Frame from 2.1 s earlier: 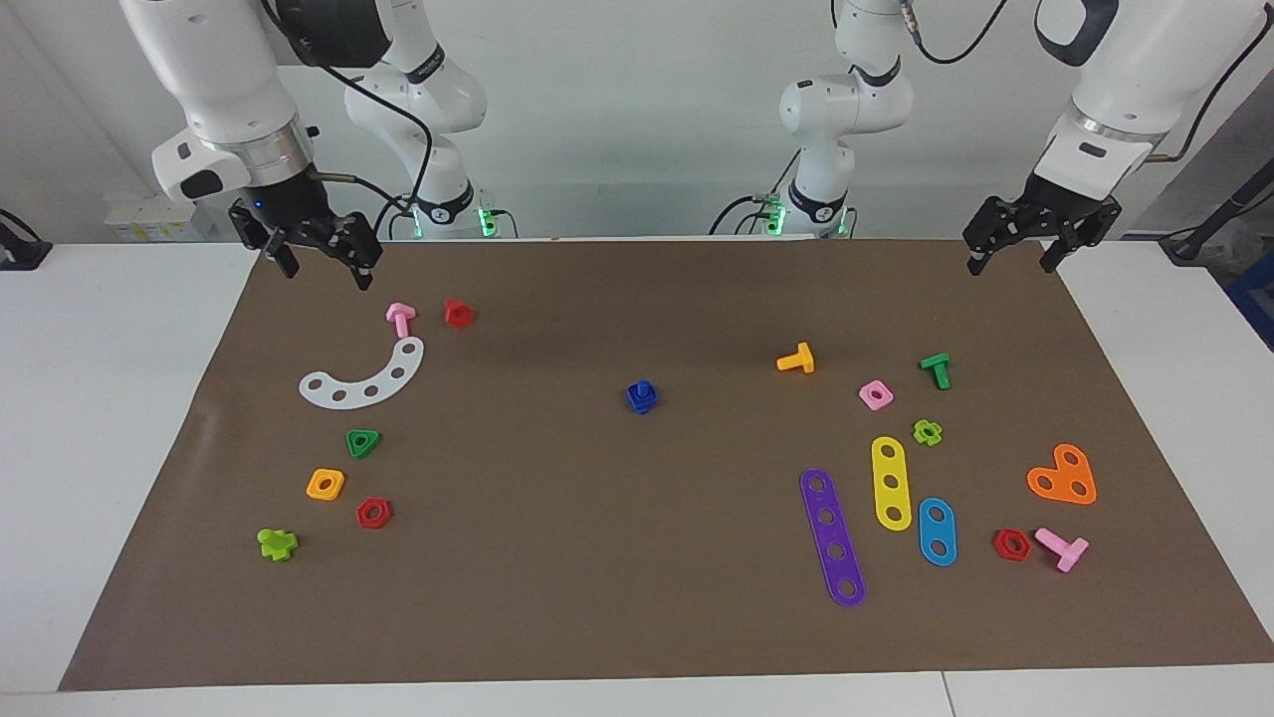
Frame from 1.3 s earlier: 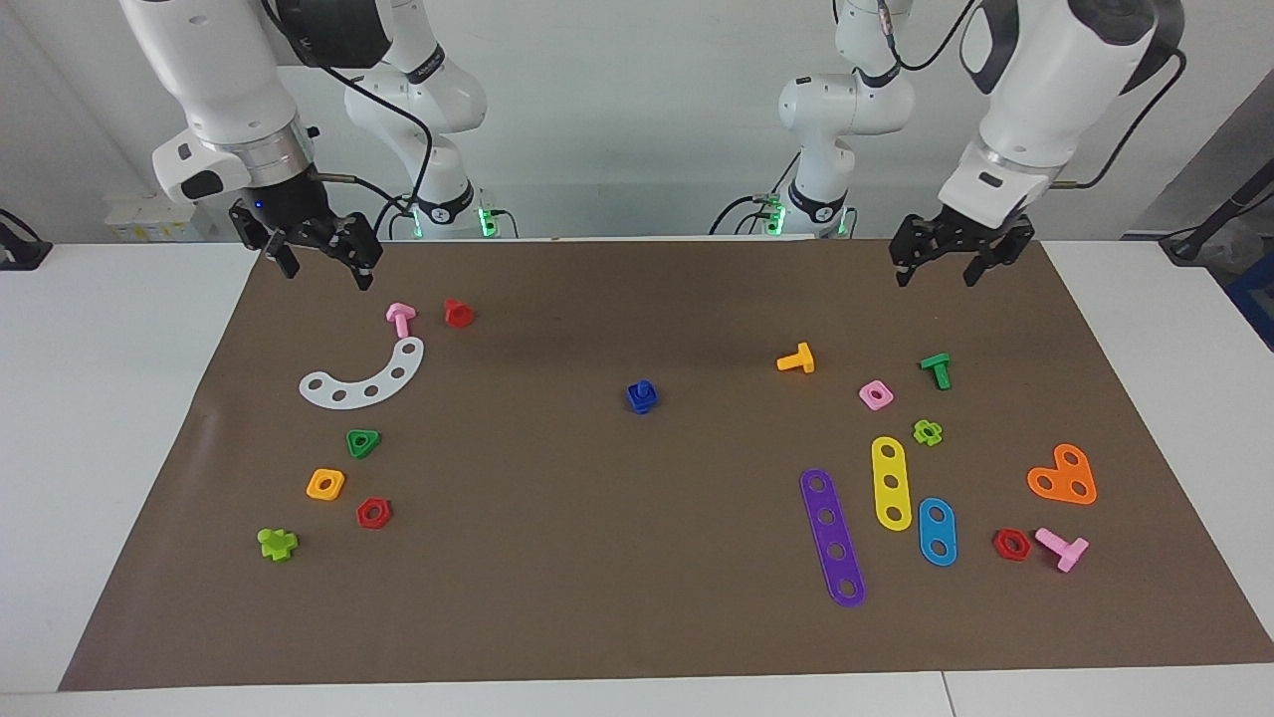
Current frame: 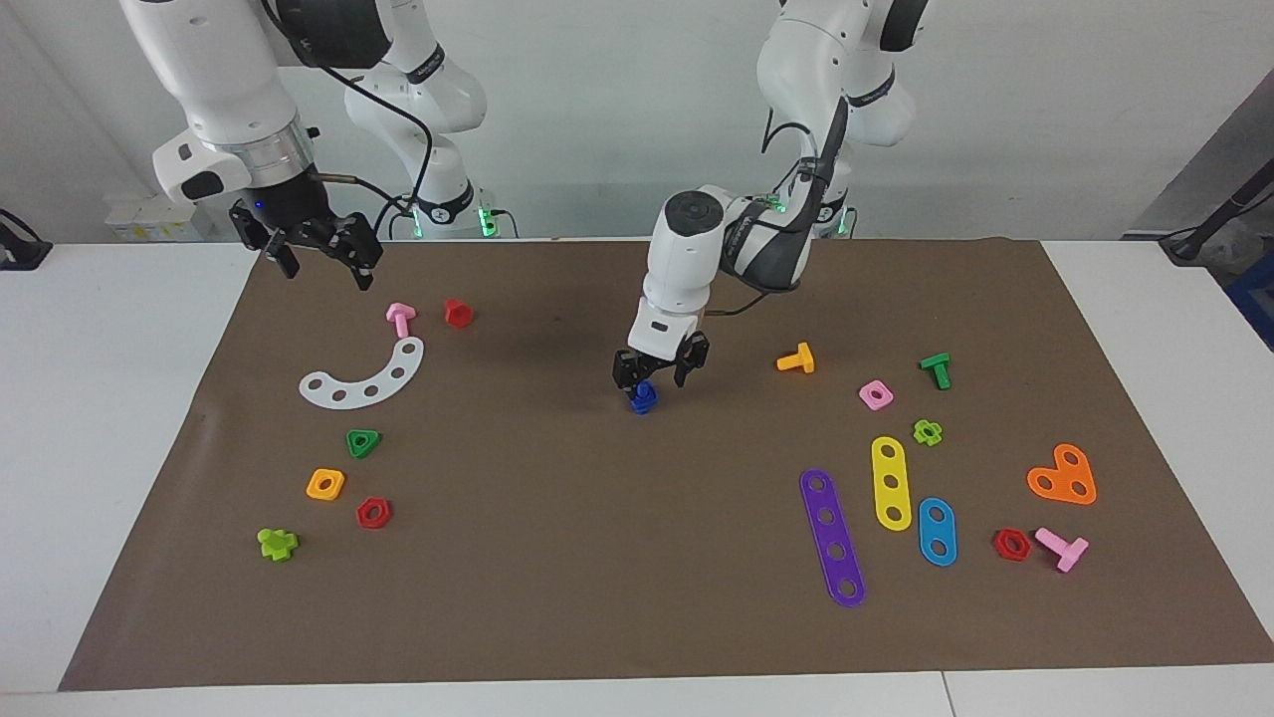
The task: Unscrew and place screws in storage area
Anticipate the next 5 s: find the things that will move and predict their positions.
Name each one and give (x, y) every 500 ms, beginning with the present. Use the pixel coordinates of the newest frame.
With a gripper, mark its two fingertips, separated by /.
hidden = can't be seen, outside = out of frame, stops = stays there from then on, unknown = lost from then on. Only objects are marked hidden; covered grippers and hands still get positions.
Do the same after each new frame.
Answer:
blue square nut: (641, 394) (641, 394) (640, 393) (639, 392) (639, 392) (642, 391) (679, 398) (826, 420) (816, 421) stops
robot's left gripper: (633, 396)/(677, 383) (621, 399)/(661, 388) (622, 396)/(649, 389) (624, 396)/(648, 390) (626, 398)/(650, 392) (628, 392)/(653, 385) (720, 403)/(747, 395) (815, 417)/(842, 414) (801, 416)/(836, 413) (818, 402)/(871, 399) (913, 365)/(969, 368)
robot's right gripper: (295, 272)/(363, 284) (295, 272)/(363, 284) (295, 272)/(363, 284) (295, 272)/(363, 284) (295, 272)/(363, 284) (298, 272)/(367, 283) (378, 297)/(445, 304) (530, 343)/(590, 350) (592, 376)/(646, 378) (612, 406)/(660, 408) (622, 409)/(665, 411)

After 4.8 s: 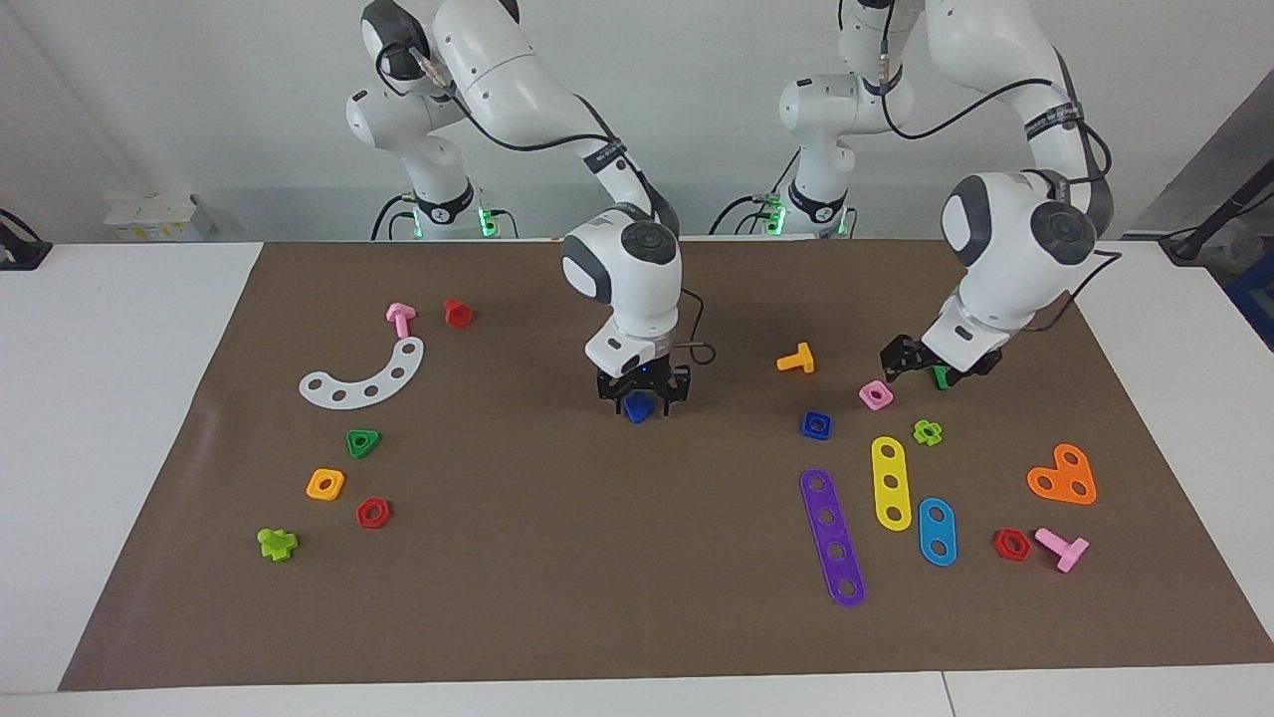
blue screw: (639, 406) (639, 406) (645, 406) (598, 415) (497, 434) (443, 441) (432, 440) stops
robot's left gripper: (890, 378)/(946, 380) (938, 322)/(999, 324) (964, 257)/(1032, 257) (965, 252)/(1034, 253) (963, 252)/(1032, 253) (963, 253)/(1031, 254) (963, 254)/(1031, 254) (964, 254)/(1032, 254) (974, 249)/(1044, 250) (982, 267)/(1053, 268) (983, 267)/(1053, 268)
robot's right gripper: (618, 412)/(661, 413) (627, 408)/(667, 409) (637, 412)/(651, 412) (608, 416)/(619, 418) (482, 437)/(494, 440) (434, 443)/(445, 446) (414, 439)/(438, 445) (360, 415)/(413, 431) (267, 309)/(331, 327) (250, 258)/(321, 272) (274, 252)/(343, 264)

